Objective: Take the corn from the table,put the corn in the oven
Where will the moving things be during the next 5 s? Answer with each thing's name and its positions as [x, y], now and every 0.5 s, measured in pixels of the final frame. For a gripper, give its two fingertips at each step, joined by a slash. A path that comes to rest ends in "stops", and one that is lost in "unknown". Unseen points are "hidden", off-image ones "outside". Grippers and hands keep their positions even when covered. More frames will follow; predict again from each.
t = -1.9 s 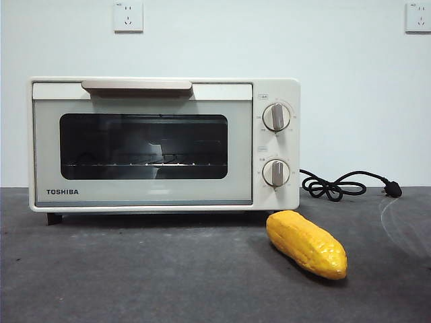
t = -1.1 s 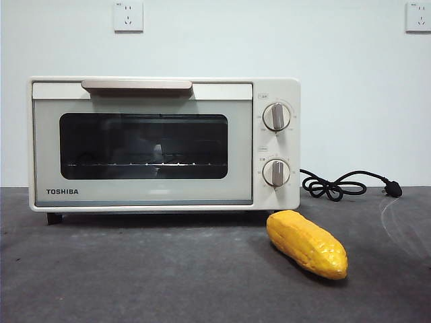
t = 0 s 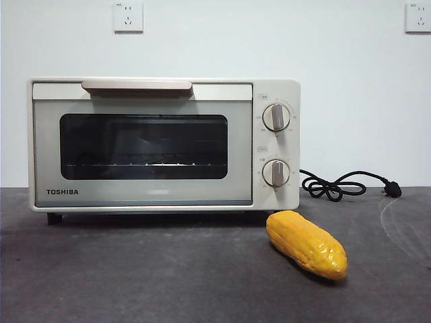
yellow corn cob: [307, 244] [307, 244] [307, 244] [307, 244] [307, 244] [315, 226] [291, 60] [316, 11] [328, 2] [330, 2] hidden
oven door with glass window: [143, 143] [143, 143] [143, 143] [143, 143] [143, 143] [143, 143] [143, 143] [143, 143] [138, 147] [132, 183] [131, 224]
left gripper: outside outside outside outside outside outside [104, 46]/[108, 42] [112, 72]/[117, 69] [91, 97]/[97, 94] [69, 98]/[75, 95] [62, 57]/[70, 54]
right gripper: outside outside [271, 98]/[293, 110] [254, 192]/[324, 196] [264, 240]/[328, 233] [293, 228]/[324, 218] [273, 52]/[305, 48] outside outside outside outside

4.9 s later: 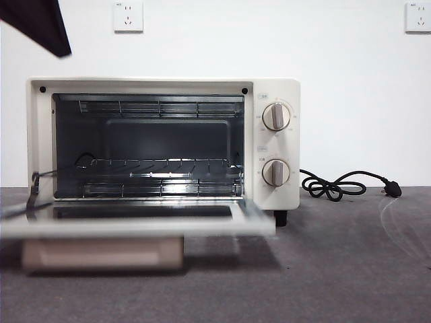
yellow corn cob: hidden hidden [144, 107] [140, 135] [147, 150] [148, 156] stops
left gripper: [62, 57]/[70, 54] outside outside outside outside outside outside [66, 16]/[73, 11] [46, 7]/[53, 2] [3, 55]/[9, 50] outside
right gripper: outside outside [139, 115]/[156, 103] [138, 142]/[152, 126] [143, 155]/[158, 124] [140, 158]/[157, 121] [133, 122]/[151, 97] outside outside [270, 1]/[274, 3] [283, 6]/[289, 9]

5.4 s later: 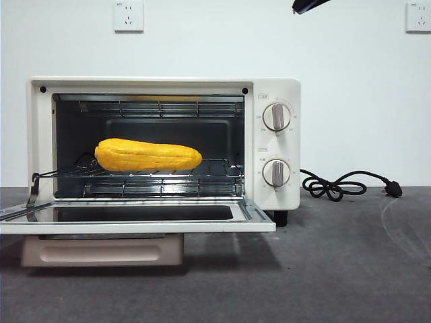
yellow corn cob: [147, 156] [147, 156] [147, 156] [147, 156] [150, 152] [158, 143] [161, 147] [162, 150] stops
oven door with glass window: [131, 222] [131, 222] [131, 222] [132, 222] [135, 211] [141, 159] [144, 144] stops
left gripper: outside outside outside outside outside [20, 163]/[23, 158] [19, 91]/[23, 87] [12, 57]/[15, 53] outside outside outside
right gripper: [294, 9]/[300, 13] [294, 9]/[300, 14] [294, 9]/[300, 14] [294, 9]/[300, 14] [294, 10]/[301, 14] [296, 11]/[303, 16] [298, 13]/[306, 18] [299, 14]/[307, 19] [299, 13]/[306, 19] [304, 19]/[312, 24] [317, 29]/[325, 34]

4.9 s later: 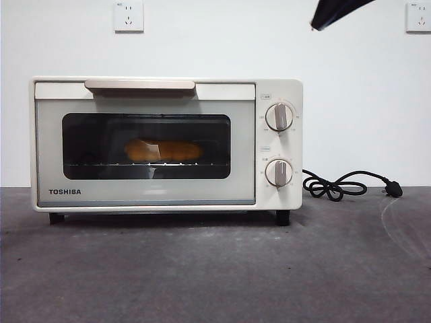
right gripper: [312, 26]/[319, 30] [331, 38]/[340, 42] [334, 40]/[343, 44] [336, 40]/[345, 44] [336, 40]/[345, 44] [337, 41]/[346, 45] [352, 39]/[361, 43] [399, 28]/[406, 32] outside outside outside

